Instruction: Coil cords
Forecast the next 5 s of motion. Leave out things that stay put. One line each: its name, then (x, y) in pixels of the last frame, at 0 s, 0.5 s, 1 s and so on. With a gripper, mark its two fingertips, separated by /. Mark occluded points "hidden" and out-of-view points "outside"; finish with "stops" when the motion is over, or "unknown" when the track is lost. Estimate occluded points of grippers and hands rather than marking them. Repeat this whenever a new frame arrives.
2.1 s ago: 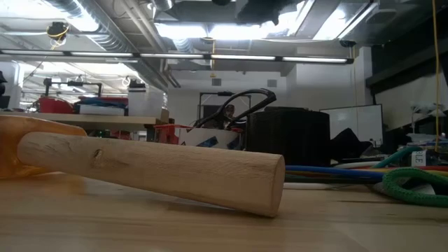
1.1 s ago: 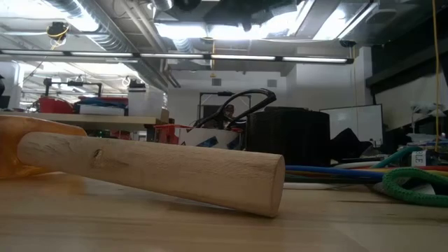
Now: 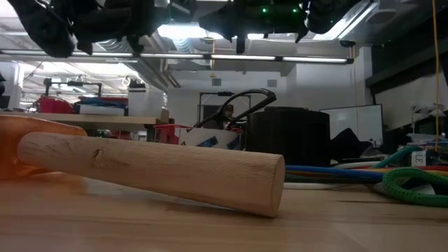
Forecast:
black cord spool with white labels: (182, 8) (201, 1) hidden hidden hidden hidden hidden hidden hidden hidden (181, 1)
robot's left gripper: (174, 13)/(174, 13) outside outside outside outside outside outside outside stops
robot's right gripper: (201, 22)/(201, 25) (197, 20)/(198, 23) (195, 12)/(195, 15) (194, 2)/(194, 6) outside/(193, 5) outside/(193, 7) outside/(193, 6) (187, 6)/(188, 9) (186, 10)/(187, 15) outside/(186, 8) (184, 10)/(185, 12)

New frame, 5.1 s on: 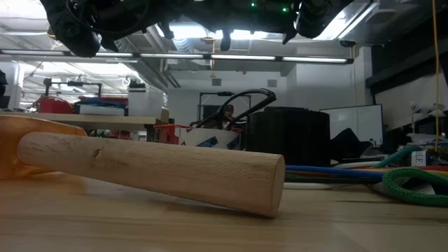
black cord spool with white labels: (181, 1) (181, 1) (180, 1) (180, 1) (180, 1) (181, 2) (190, 6) (206, 24) (223, 42) (220, 43) (218, 48)
thin green cord: hidden hidden hidden hidden hidden hidden hidden hidden (224, 64) (207, 62) (185, 61)
robot's left gripper: outside outside outside outside outside outside (208, 4)/(208, 4) (212, 21)/(212, 21) (209, 47)/(209, 47) (205, 54)/(205, 54) (202, 61)/(202, 61)
robot's right gripper: (184, 11)/(185, 12) (184, 13)/(184, 14) (185, 10)/(186, 14) (185, 3)/(187, 15) (186, 7)/(187, 15) (185, 12)/(185, 13) (202, 24)/(202, 24) (218, 47)/(218, 47) (235, 58)/(235, 58) (238, 58)/(238, 58) (246, 66)/(246, 66)

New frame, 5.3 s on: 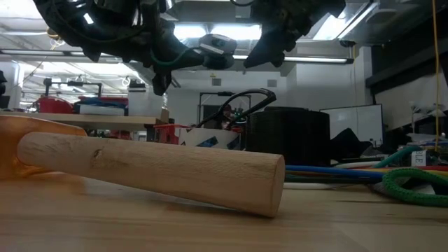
black cord spool with white labels: (217, 51) (213, 55) (209, 59) (208, 50) (210, 39) (212, 37) (213, 39) (215, 46) (222, 69) (227, 77) (228, 79)
thin green cord: (172, 61) (165, 65) (158, 69) (161, 67) (163, 61) (164, 61) (165, 61) (169, 66) (188, 85) (197, 92) (201, 95)
robot's left gripper: (202, 61)/(202, 61) (190, 83)/(190, 83) (191, 71)/(191, 71) (192, 65)/(192, 65) (196, 56)/(196, 56) (198, 50)/(198, 50) (198, 50)/(198, 50) (200, 59)/(199, 53) (197, 75)/(198, 69) (196, 74)/(196, 70) (199, 77)/(200, 77)
robot's right gripper: (247, 66)/(247, 67) (244, 60)/(245, 68) (231, 46)/(231, 58) (228, 45)/(228, 59) (229, 41)/(228, 56) (224, 37)/(223, 45) (224, 40)/(224, 41) (225, 44)/(225, 44) (232, 69)/(232, 69) (237, 78)/(237, 78) (237, 78)/(237, 78)

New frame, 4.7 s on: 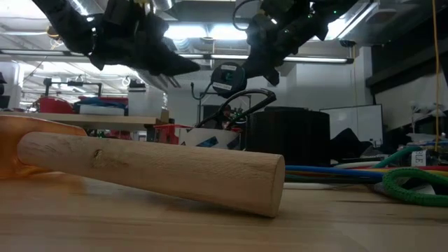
black cord spool with white labels: (229, 80) (228, 79) (228, 76) (228, 72) (228, 71) (229, 67) (228, 66) (226, 66) (219, 65) (220, 70) (226, 67)
thin green cord: (201, 95) (201, 95) (200, 93) (199, 89) (199, 87) (198, 85) (198, 82) (199, 81) (202, 82) hidden hidden
robot's left gripper: (199, 69)/(197, 68) (199, 80)/(199, 80) (194, 86)/(193, 90) (191, 87)/(189, 92) (191, 85)/(187, 91) (190, 86)/(187, 92) (190, 86)/(186, 92) (187, 89)/(187, 89) (185, 97)/(185, 97) (187, 96)/(187, 96) (184, 93)/(184, 97)
robot's right gripper: (237, 78)/(237, 78) (237, 78)/(237, 78) (237, 75)/(237, 75) (237, 70)/(237, 70) (237, 69)/(237, 70) (237, 67)/(237, 68) (237, 65)/(237, 66) (234, 67)/(234, 67) (227, 66)/(227, 66) (223, 58)/(224, 58) (237, 68)/(237, 69)

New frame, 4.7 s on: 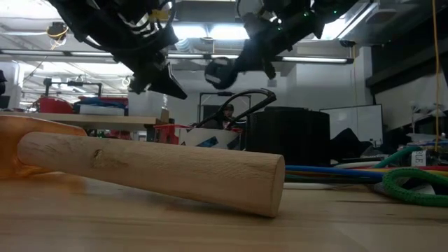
black cord spool with white labels: (221, 73) (229, 63) (234, 56) (234, 50) (233, 42) (234, 40) (234, 40) (225, 49) (221, 63) (226, 74) (216, 62)
thin green cord: hidden hidden (206, 79) (207, 77) (207, 72) (207, 72) (208, 70) (203, 78) (197, 85) (194, 89) (193, 90)
robot's left gripper: (185, 96)/(185, 97) (190, 85)/(189, 91) (197, 73)/(194, 82) (200, 69)/(196, 79) (201, 69)/(197, 79) (200, 71)/(195, 81) (197, 77)/(195, 81) (196, 79)/(196, 79) (179, 100)/(179, 100) (173, 100)/(173, 100) (175, 105)/(175, 105)
robot's right gripper: (229, 70)/(229, 70) (239, 61)/(239, 61) (243, 56)/(243, 57) (243, 51)/(243, 51) (241, 46)/(241, 46) (242, 43)/(242, 44) (243, 43)/(243, 43) (236, 51)/(236, 51) (228, 58)/(228, 59) (239, 78)/(239, 78) (225, 63)/(225, 63)

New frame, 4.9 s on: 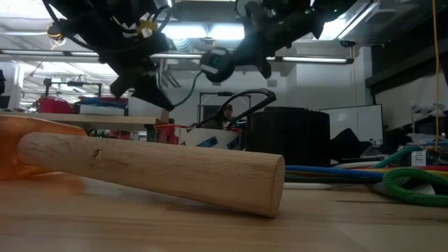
black cord spool with white labels: (217, 64) (210, 54) (209, 68) (209, 82) (207, 78) (211, 80) (216, 83) (220, 84) (222, 79) (220, 75) (218, 72)
thin green cord: (190, 93) (202, 76) (210, 79) (218, 82) (212, 85) (208, 90) (205, 95) (202, 99) hidden hidden (206, 100)
robot's left gripper: (171, 109)/(171, 109) (194, 88)/(194, 88) (219, 74)/(219, 74) (220, 69)/(220, 69) (218, 78)/(218, 78) (222, 67)/(222, 67) (221, 68)/(221, 68) (206, 79)/(206, 79) stops
robot's right gripper: (227, 64)/(227, 65) (221, 53)/(221, 53) (215, 72)/(215, 72) (218, 79)/(218, 79) (216, 76)/(216, 76) (217, 79)/(217, 79) (224, 88)/(224, 88) (229, 82)/(229, 82) (230, 76)/(230, 77) (229, 73)/(229, 73) (225, 68)/(225, 68)

